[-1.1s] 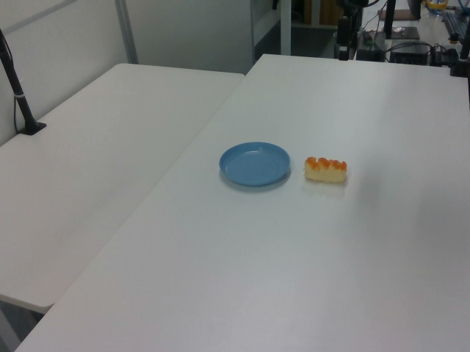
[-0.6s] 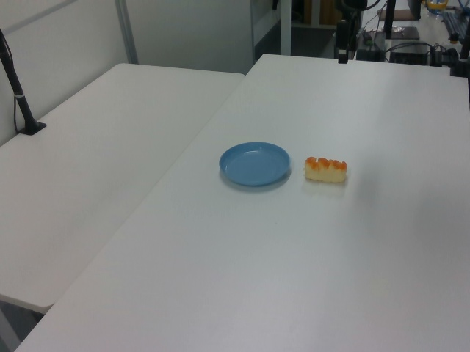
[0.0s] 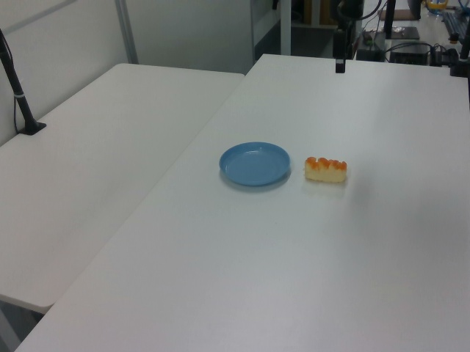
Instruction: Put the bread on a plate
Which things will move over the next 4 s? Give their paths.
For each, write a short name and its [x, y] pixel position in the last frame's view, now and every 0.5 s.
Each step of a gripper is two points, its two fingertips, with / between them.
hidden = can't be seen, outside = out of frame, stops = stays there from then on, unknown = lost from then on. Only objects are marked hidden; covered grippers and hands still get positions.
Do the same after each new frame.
yellow bread with orange top: [325, 170] [325, 170] [325, 170] [325, 170] [323, 166] [302, 138] [271, 139] [256, 156] [253, 160]
gripper: [347, 61]/[340, 74] [337, 81]/[332, 95] [329, 134]/[327, 151] [331, 158]/[331, 178] [332, 169]/[332, 178] [309, 139]/[308, 148] [277, 144]/[273, 153] [265, 150]/[256, 168] [286, 108]/[275, 124]

